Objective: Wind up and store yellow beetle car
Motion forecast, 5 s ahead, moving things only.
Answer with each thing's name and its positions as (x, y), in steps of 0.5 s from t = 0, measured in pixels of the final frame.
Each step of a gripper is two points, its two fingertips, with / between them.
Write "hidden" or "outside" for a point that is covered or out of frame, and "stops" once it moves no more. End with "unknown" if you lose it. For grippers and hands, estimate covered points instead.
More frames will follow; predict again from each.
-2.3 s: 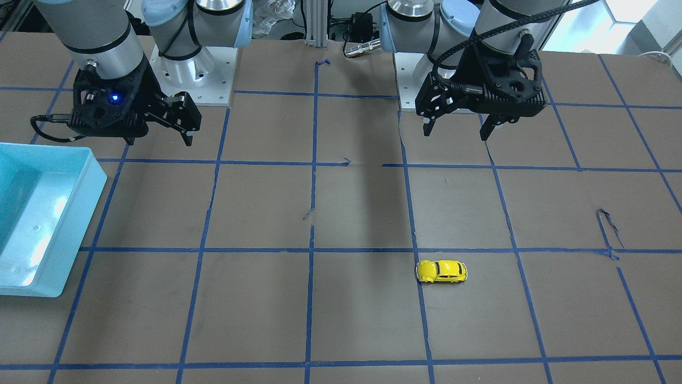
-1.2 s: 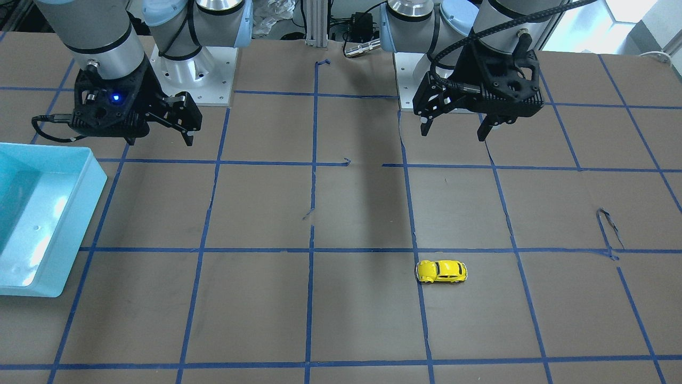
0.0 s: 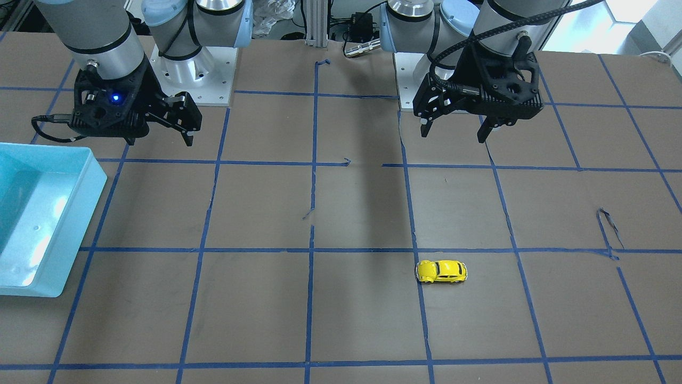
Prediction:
robot's left gripper: (477, 139)/(425, 133) (477, 138)/(426, 133) (477, 138)/(426, 132) (477, 138)/(426, 132) (477, 142)/(426, 136) (470, 187)/(422, 168) (446, 249)/(424, 209) (440, 285)/(436, 244) (446, 287)/(443, 247) (449, 285)/(446, 247) (448, 285)/(444, 252)

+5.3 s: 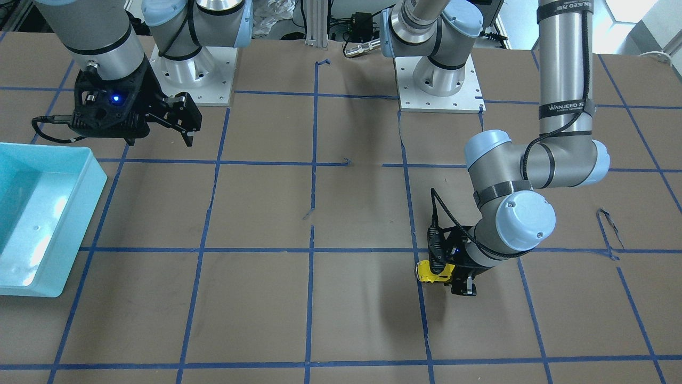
yellow beetle toy car: (441, 272) (441, 273) (441, 274) (441, 274) (442, 274) (450, 274) (459, 274) (469, 274) (483, 274) (495, 274) (476, 274)
robot's left gripper: (446, 283)/(444, 259) (446, 280)/(444, 263) (446, 280)/(444, 264) (446, 279)/(444, 263) (448, 279)/(445, 263) (452, 278)/(449, 262) (461, 278)/(458, 262) (474, 278)/(471, 263) (487, 279)/(484, 263) (500, 280)/(496, 264) (507, 279)/(504, 264)

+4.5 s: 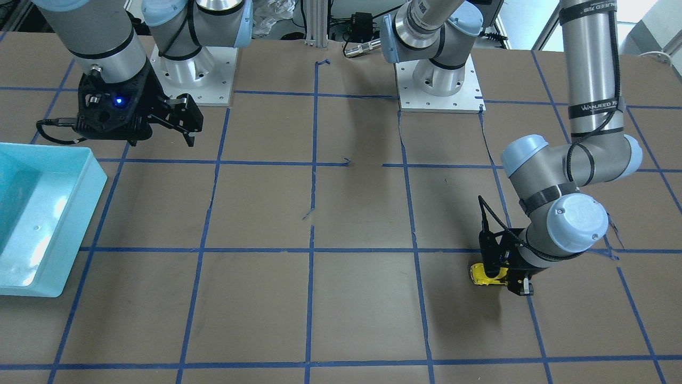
yellow beetle toy car: (496, 274) (476, 274) (456, 274) (378, 276) (250, 280) (122, 283) (96, 284) stops
robot's left gripper: (500, 280)/(497, 264) (507, 279)/(504, 264) (509, 284)/(504, 259) (513, 290)/(505, 252) (513, 287)/(496, 249) (489, 269)/(456, 236) (482, 206)/(435, 184) (485, 147)/(431, 134) (484, 130)/(430, 121) stops
robot's right gripper: (190, 141)/(138, 141) (189, 141)/(138, 141) (189, 142)/(138, 141) (189, 141)/(138, 141) (189, 141)/(137, 141) (188, 141)/(137, 141) (185, 140)/(132, 146) (162, 163)/(112, 184) (134, 206)/(92, 238) (115, 237)/(83, 276) (108, 249)/(84, 288)

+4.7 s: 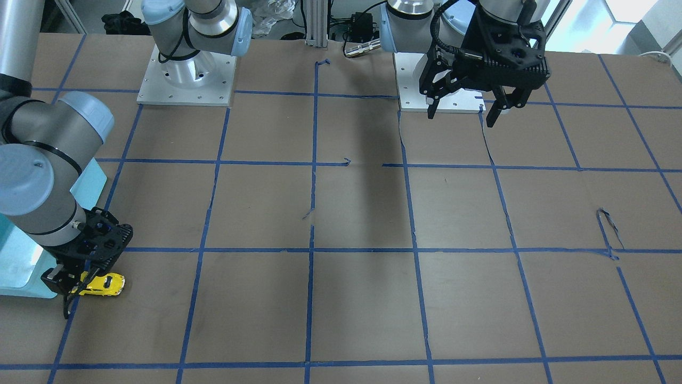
yellow beetle toy car: (96, 284) (96, 284) (96, 284) (94, 282) (87, 275) (67, 257) (32, 225) (23, 214) (18, 210) (21, 220) (24, 229)
robot's right gripper: (111, 243)/(82, 282) (107, 252)/(83, 291) (104, 259)/(83, 297) (99, 272)/(90, 292) (96, 273)/(87, 293) (73, 253)/(62, 275) (25, 208)/(13, 230) (13, 188)/(4, 208) (22, 198)/(12, 216) (27, 208)/(16, 226) (6, 195)/outside

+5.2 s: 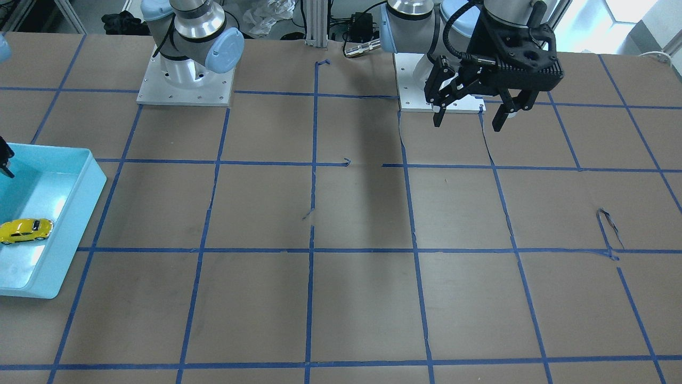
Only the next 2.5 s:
robot's right gripper: (7, 179)/outside (38, 134)/outside (64, 130)/(12, 140) (117, 138)/(66, 138) (166, 129)/(115, 126) (185, 116)/(134, 111)

